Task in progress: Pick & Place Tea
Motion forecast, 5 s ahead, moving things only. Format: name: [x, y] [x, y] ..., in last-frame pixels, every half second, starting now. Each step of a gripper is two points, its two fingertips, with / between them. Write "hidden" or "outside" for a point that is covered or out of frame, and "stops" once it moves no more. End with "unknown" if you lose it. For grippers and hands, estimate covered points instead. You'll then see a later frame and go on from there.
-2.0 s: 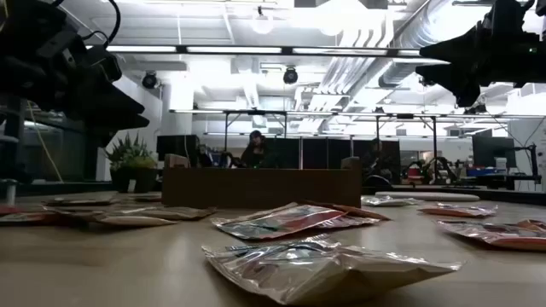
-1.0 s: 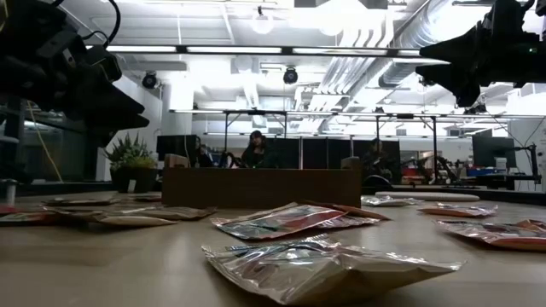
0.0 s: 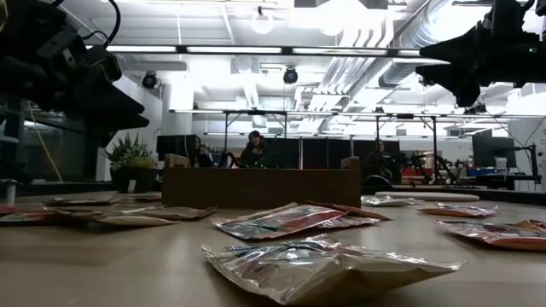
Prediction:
robot's left gripper: [145, 127]/[141, 116] [145, 127]/[141, 116] [145, 128]/[141, 116] [141, 141]/[137, 132] [147, 130]/[148, 124] [103, 111]/[101, 99] [67, 126]/[62, 116] [59, 155]/[56, 149] [62, 183]/[48, 178] [74, 198]/[49, 203] [76, 198]/[44, 209]

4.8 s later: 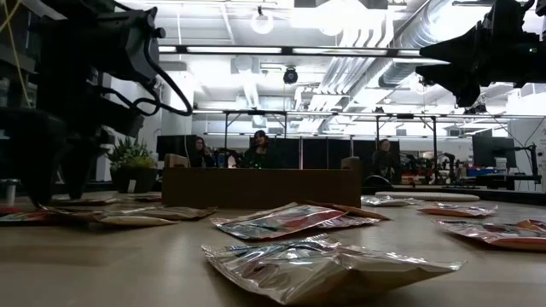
tan tea packet: [80, 202] [80, 202] [81, 199] [83, 196] [109, 173] [157, 132] [191, 122] [206, 140] [204, 161] [202, 169] hidden
robot's left gripper: [75, 199]/[41, 209] [76, 206]/[45, 216] [65, 213]/[45, 220] [54, 216]/[53, 216] [90, 177]/[90, 177] [154, 131]/[154, 131] [195, 113]/[195, 113] [209, 133]/[209, 133] [203, 152]/[203, 152] [204, 164]/[204, 164] [203, 169]/[201, 170]

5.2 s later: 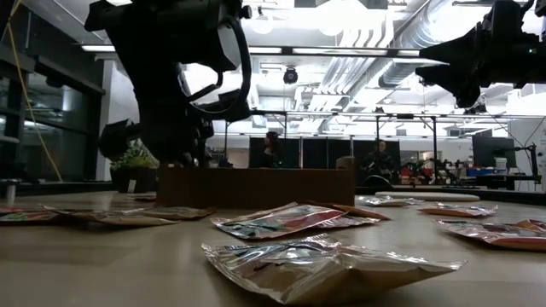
robot's left gripper: [203, 171]/[196, 173] [217, 155]/[196, 162] [228, 104]/[210, 116] [209, 62]/[200, 74] [157, 62]/[165, 62] [104, 66]/[122, 56] [69, 103]/[92, 79] [72, 139]/[99, 116] [113, 167]/[140, 151] [128, 176]/[162, 151] [130, 184]/[175, 154]

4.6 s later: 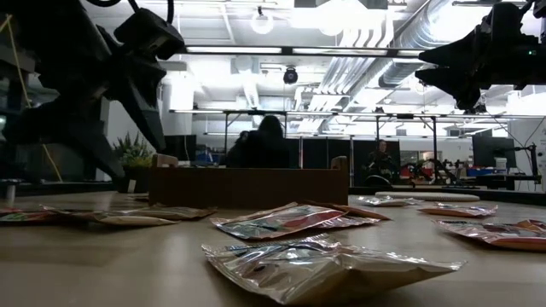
shiny beige tea packet: [167, 213] [167, 213] [167, 213] [168, 213] [172, 213] [177, 214] [182, 214] [184, 214] [184, 213] [203, 201] [209, 180]
robot's left gripper: [124, 178]/[163, 149] [126, 197]/[173, 169] [139, 213]/[189, 186] [145, 212]/[195, 182] [160, 220]/[211, 187] [165, 221]/[205, 195] [172, 217]/[192, 205] [175, 215]/[175, 214] [179, 212]/[179, 212] [194, 185]/[194, 185] [199, 153]/[199, 153]

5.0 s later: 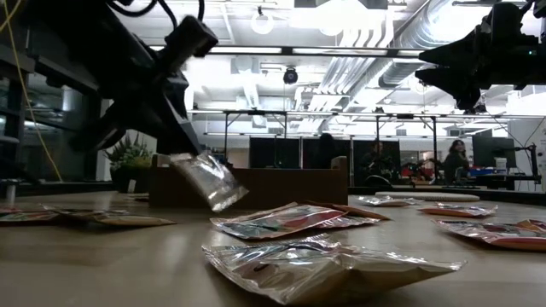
shiny beige tea packet: [209, 180] [211, 192] [213, 204] [214, 211] stops
robot's left gripper: [199, 153]/[199, 153] [207, 105]/[207, 105] [186, 78]/[186, 78] [178, 85]/[178, 85] [179, 128]/[179, 128] [185, 141]/[185, 141] [184, 142]/[184, 142] [178, 147]/[178, 147] [177, 148]/[177, 148] stops
robot's right gripper: [419, 57]/[415, 72] [419, 57]/[415, 72] [419, 57]/[415, 72] [419, 57]/[415, 73] [419, 57]/[415, 72] [419, 57]/[415, 72] [419, 56]/[415, 72] [430, 26]/[419, 47] [390, 23]/[383, 44] outside/[328, 12] [311, 22]/[306, 41]

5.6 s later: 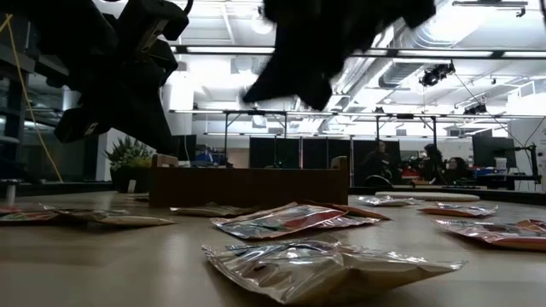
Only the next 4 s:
shiny beige tea packet: [214, 211] [214, 211] [214, 211] [214, 210] [213, 210] [206, 210] [198, 211] [193, 211] [191, 211]
robot's left gripper: [173, 150]/[173, 150] [172, 150]/[173, 150] [171, 150]/[171, 150] [170, 151]/[170, 151] [169, 152]/[169, 152] [169, 152]/[169, 152] [167, 189]/[173, 185] [186, 195]/[212, 174] [182, 220]/[210, 199]
robot's right gripper: [241, 111]/[241, 111] [238, 169]/[238, 169] [235, 170]/[235, 170] [221, 167]/[221, 167] [221, 188]/[221, 188] [219, 225]/[219, 225] [222, 232]/[222, 232] [222, 236]/[222, 236] [214, 228]/[214, 228]

